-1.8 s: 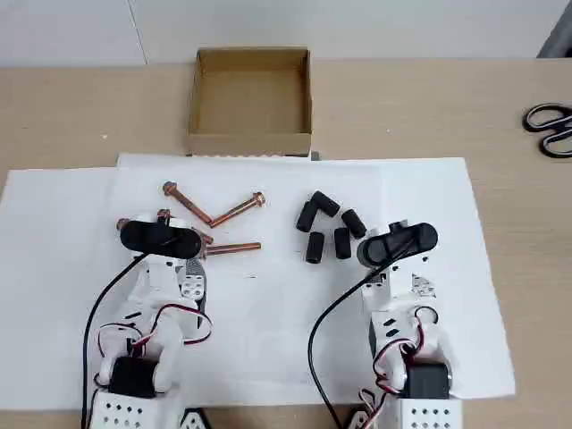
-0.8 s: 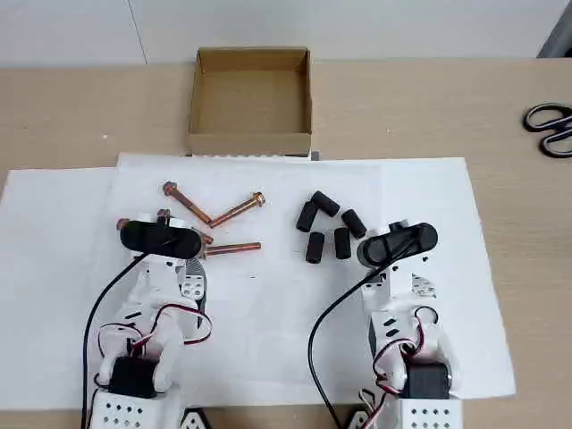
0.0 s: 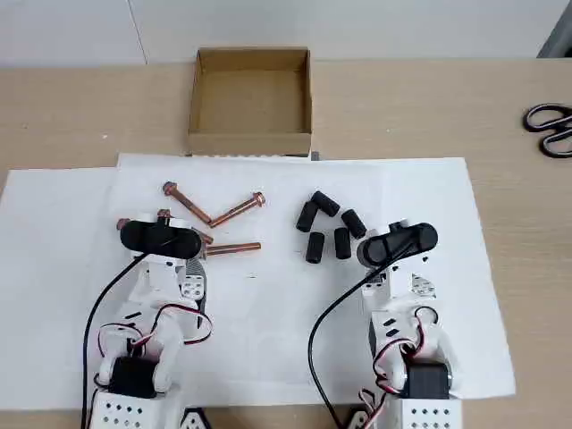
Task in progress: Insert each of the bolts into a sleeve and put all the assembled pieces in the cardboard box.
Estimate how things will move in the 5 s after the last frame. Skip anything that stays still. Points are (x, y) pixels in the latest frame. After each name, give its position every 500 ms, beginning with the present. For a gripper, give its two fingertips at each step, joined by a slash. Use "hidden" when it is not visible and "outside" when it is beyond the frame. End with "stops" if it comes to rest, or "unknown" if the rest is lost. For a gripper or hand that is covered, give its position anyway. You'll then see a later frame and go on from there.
left gripper: (180, 245)/(186, 246) (180, 245)/(186, 246) (180, 245)/(186, 246) (180, 245)/(186, 246) (180, 245)/(186, 246) (180, 245)/(186, 246) (180, 245)/(186, 246) (187, 246)/(194, 247) (180, 236)/(186, 238) (164, 218)/(171, 218) (149, 199)/(156, 199)
right gripper: (375, 251)/(382, 249) (375, 251)/(382, 249) (375, 251)/(382, 249) (375, 251)/(382, 249) (375, 251)/(382, 249) (375, 251)/(382, 249) (395, 238)/(401, 237) (425, 247)/(432, 247) (430, 243)/(437, 242) (410, 232)/(417, 231) (390, 222)/(397, 219)

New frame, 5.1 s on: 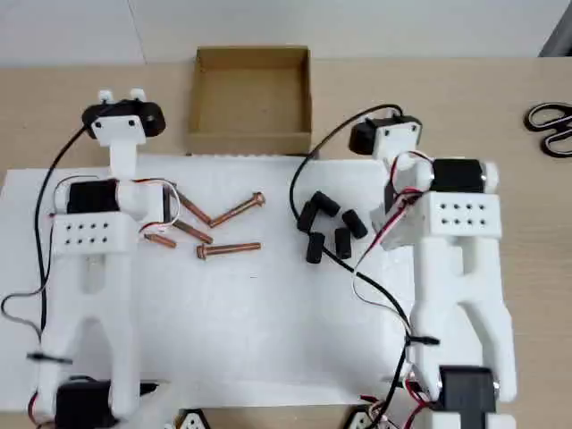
copper bolt: (239, 209) (239, 209) (239, 209) (239, 209) (239, 209) (239, 209) (239, 209) (239, 209) (239, 209) (239, 209) (243, 222)
black sleeve: (354, 223) (354, 223) (354, 223) (354, 223) (356, 222) (373, 226) (394, 232) (407, 240) (408, 249) stops
left gripper: (146, 195)/(153, 195) (150, 198)/(158, 198) (152, 204)/(166, 203) (152, 216)/(173, 213) (153, 221)/(174, 219) (154, 209)/(174, 208) (155, 192)/(174, 193) (173, 179)/(191, 184) (214, 172)/(232, 185) (222, 188)/(240, 203) (228, 201)/(242, 215)
right gripper: (386, 220)/(393, 217) (360, 221)/(374, 215) (342, 226)/(365, 214) (341, 229)/(365, 216) (347, 225)/(364, 216) (364, 228)/(381, 220) (385, 232)/(402, 225) (398, 238)/(415, 231) (399, 248)/(416, 240) stops

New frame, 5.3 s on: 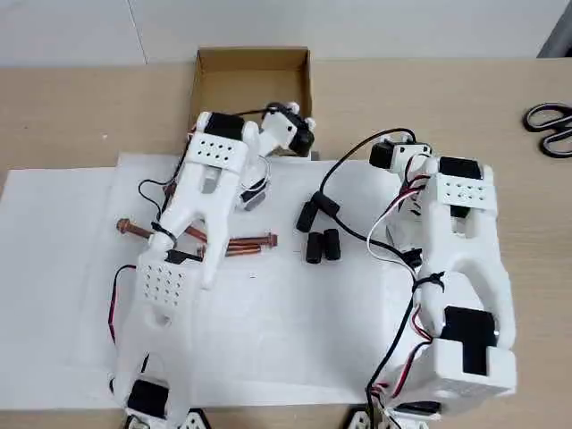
copper bolt: (248, 240) (248, 240) (248, 240) (248, 240) (248, 240) (247, 240) (246, 240) hidden (228, 159) (210, 171) (193, 185)
black sleeve: (409, 252) (409, 255) (409, 258) (408, 260) (408, 260) (407, 260) (405, 260) (399, 251) hidden (393, 248) hidden
left gripper: (229, 205)/(239, 216) (235, 207)/(245, 222) (240, 215)/(250, 233) (240, 224)/(247, 243) (240, 229)/(247, 248) (240, 232)/(245, 246) (240, 235)/(243, 245) (237, 203)/(243, 211) (227, 166)/(237, 171) (203, 156)/(215, 157) (182, 167)/(195, 162)
right gripper: (399, 250)/(416, 243) (399, 253)/(416, 246) (399, 256)/(416, 249) (399, 258)/(416, 251) (399, 258)/(416, 251) (397, 258)/(414, 251) (395, 258)/(412, 251) (389, 250)/(407, 242) (394, 251)/(413, 245) (389, 252)/(409, 247) (346, 254)/(366, 246)

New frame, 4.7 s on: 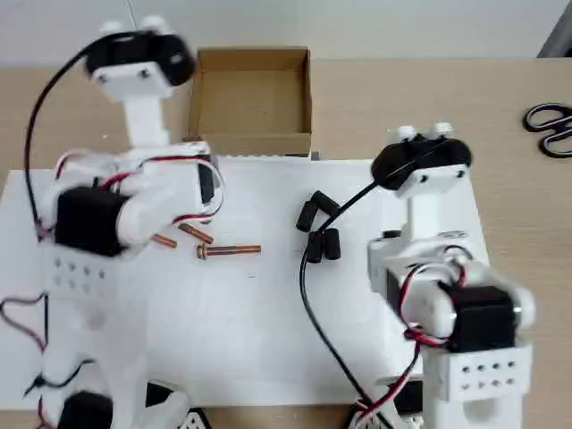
copper bolt: (198, 179) (189, 189) (199, 210) (222, 235) (245, 252) (247, 248) (250, 247) (258, 263) (267, 265) (278, 282) (283, 293)
black sleeve: (393, 248) hidden hidden (278, 282) (281, 282) (282, 280) (282, 280) (282, 282) (282, 282) (281, 285) (281, 288)
left gripper: (190, 159)/(203, 158) (176, 173)/(189, 165) (185, 198)/(198, 189) (207, 224)/(221, 216) (230, 239)/(243, 230) (232, 234)/(246, 225) (235, 232)/(249, 223) (245, 250)/(260, 241) (251, 257)/(273, 258) (251, 259)/(278, 275) (224, 243)/(241, 254)
right gripper: (383, 251)/(404, 247) (322, 256)/(341, 245) (292, 274)/(308, 261) (273, 285)/(289, 271) (272, 287)/(288, 273) (273, 286)/(289, 273) (273, 286)/(289, 273) (273, 287)/(289, 273) (273, 287)/(289, 273) (272, 290)/(288, 277) (272, 292)/(288, 280)

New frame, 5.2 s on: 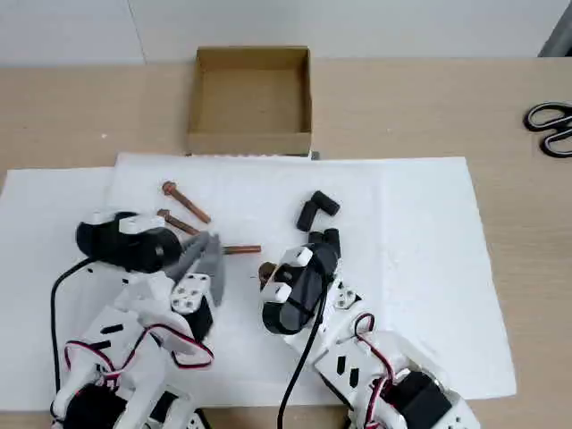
copper bolt: (283, 293) (315, 270) hidden hidden (296, 105) (282, 101) (280, 101) hidden hidden (297, 100) (297, 100)
black sleeve: (281, 289) hidden hidden hidden (293, 98) (279, 95) (278, 96) hidden hidden (297, 97) (297, 97)
left gripper: (206, 232)/(217, 235) (163, 248)/(170, 248) (166, 251)/(174, 252) stops
right gripper: (272, 293)/(288, 281) (303, 269)/(321, 258) (306, 245)/(324, 235) (297, 179)/(314, 171) (285, 103)/(302, 96) (271, 100)/(288, 93) (266, 101)/(290, 91) (280, 126)/(304, 117) (294, 159)/(317, 148) (307, 193)/(329, 179) (314, 200)/(334, 185)

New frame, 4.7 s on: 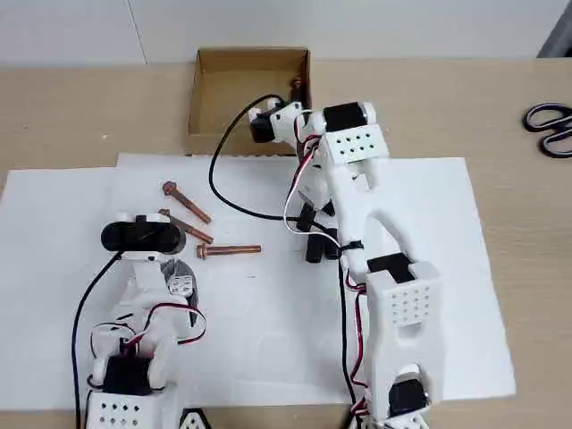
black sleeve: (325, 204) (327, 192) (328, 181) (330, 169) (379, 225) (427, 281) (445, 306) (450, 306) stops
left gripper: (167, 252)/(174, 253) (165, 252)/(172, 253) (164, 252)/(171, 252) (162, 252)/(169, 252) (146, 245)/(153, 241) (129, 238)/(138, 231) (118, 241)/(130, 222) (119, 238)/(133, 215) (123, 237)/(138, 213) (129, 239)/(143, 217) (135, 236)/(143, 224)
right gripper: (312, 206)/(333, 191) (315, 195)/(335, 181) (318, 183)/(336, 171) (321, 172)/(337, 161) (370, 223)/(388, 219) (418, 274)/(439, 276) (437, 297)/(457, 304) (442, 297)/(463, 304) stops

